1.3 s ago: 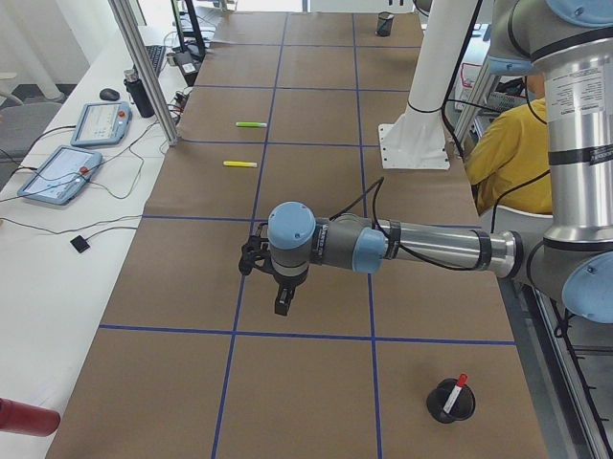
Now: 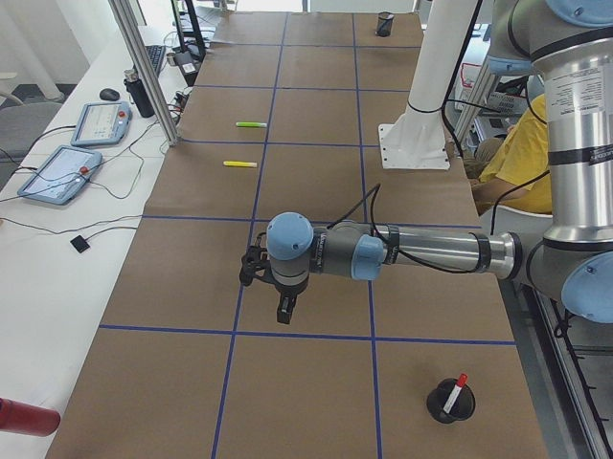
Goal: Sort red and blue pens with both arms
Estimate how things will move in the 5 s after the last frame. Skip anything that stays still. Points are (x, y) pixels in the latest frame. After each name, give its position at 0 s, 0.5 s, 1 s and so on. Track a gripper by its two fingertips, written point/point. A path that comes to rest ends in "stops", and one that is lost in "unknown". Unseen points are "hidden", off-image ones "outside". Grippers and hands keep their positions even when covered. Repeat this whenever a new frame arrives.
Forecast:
robot's left gripper: (287, 316)/(296, 283) (286, 316)/(295, 283) (287, 316)/(296, 283) (286, 315)/(295, 282) (286, 315)/(295, 282) (285, 316)/(294, 284) (285, 319)/(294, 286) (293, 330)/(300, 297) stops
robot's right gripper: (358, 3)/outside (336, 4)/outside (313, 11)/(311, 4) (306, 19)/(305, 11) (310, 20)/(309, 12) (316, 22)/(315, 14) stops

